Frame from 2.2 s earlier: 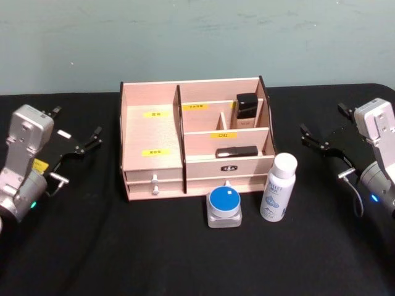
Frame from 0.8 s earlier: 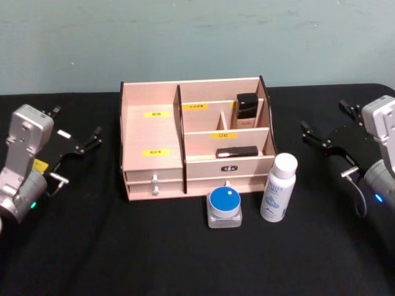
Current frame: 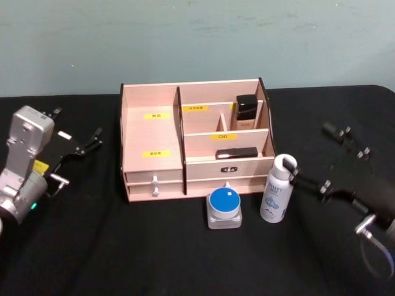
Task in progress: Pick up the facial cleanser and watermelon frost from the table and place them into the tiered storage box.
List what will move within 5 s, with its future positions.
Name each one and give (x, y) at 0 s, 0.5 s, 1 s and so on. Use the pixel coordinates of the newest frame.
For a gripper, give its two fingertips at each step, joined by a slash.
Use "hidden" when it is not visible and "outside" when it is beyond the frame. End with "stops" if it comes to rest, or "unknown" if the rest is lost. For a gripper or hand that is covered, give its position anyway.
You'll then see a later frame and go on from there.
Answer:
white bottle with white cap: (278, 189) (278, 189) (278, 189) (278, 189) (278, 189) (277, 189) (279, 186) (281, 166) (265, 140) (242, 121) (228, 109)
robot's right gripper: (288, 159)/(326, 127) (279, 204)/(312, 175) (269, 203)/(300, 177) (257, 189)/(288, 165) (257, 188)/(286, 165) (262, 183)/(281, 169) (263, 183)/(281, 168) (267, 161)/(286, 144) (248, 135)/(268, 115) (224, 116)/(244, 96) (210, 96)/(229, 79)

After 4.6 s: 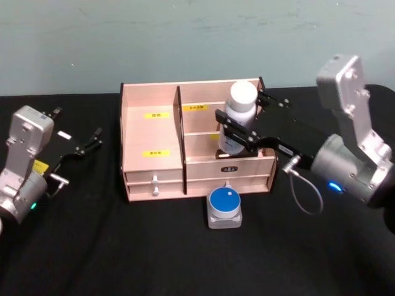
white bottle with white cap: (238, 118) (226, 107) (214, 96) (210, 93) (210, 99) (208, 109) (207, 115) (203, 113) stops
robot's right gripper: (220, 113)/(240, 93) (208, 94)/(227, 76) (196, 88)/(215, 71) (195, 88)/(213, 72) (195, 93)/(212, 77) (194, 105)/(211, 90) (193, 113)/(210, 99) (190, 117)/(212, 98) (194, 113)/(222, 86) (207, 135)/(235, 101) (219, 206)/(249, 173)

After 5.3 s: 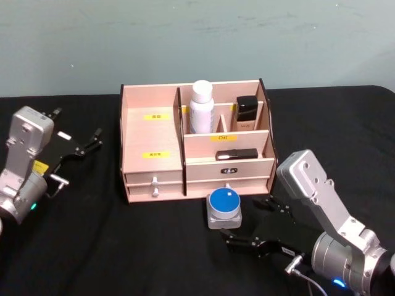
clear jar with blue lid: (224, 208) (224, 208) (224, 208) (224, 208) (224, 208) (224, 208) (222, 210) (222, 210) (220, 208) (206, 197) (176, 170)
robot's right gripper: (226, 233)/(256, 202) (227, 227)/(257, 199) (215, 218)/(245, 191) (211, 218)/(240, 191) (210, 218)/(239, 191) (210, 219)/(239, 192) (213, 216)/(236, 195) (214, 215)/(235, 195) (214, 213)/(236, 194) (204, 205)/(225, 183) (166, 176)/(188, 151)

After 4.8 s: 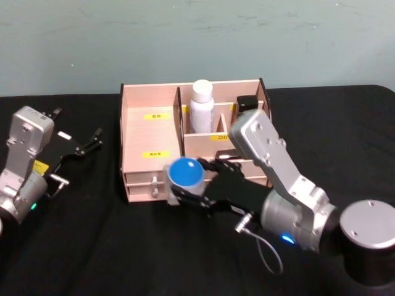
clear jar with blue lid: (185, 181) (157, 148) (158, 131) (156, 133) (155, 134) stops
robot's right gripper: (177, 187)/(199, 163) (149, 154)/(172, 131) (151, 136)/(173, 116) (148, 134)/(169, 115) (147, 138)/(169, 119) (145, 139)/(171, 116) (146, 131)/(177, 102) (200, 92)/(238, 58) (296, 84)/(341, 57) (318, 112)/(361, 92) (316, 121)/(357, 103)

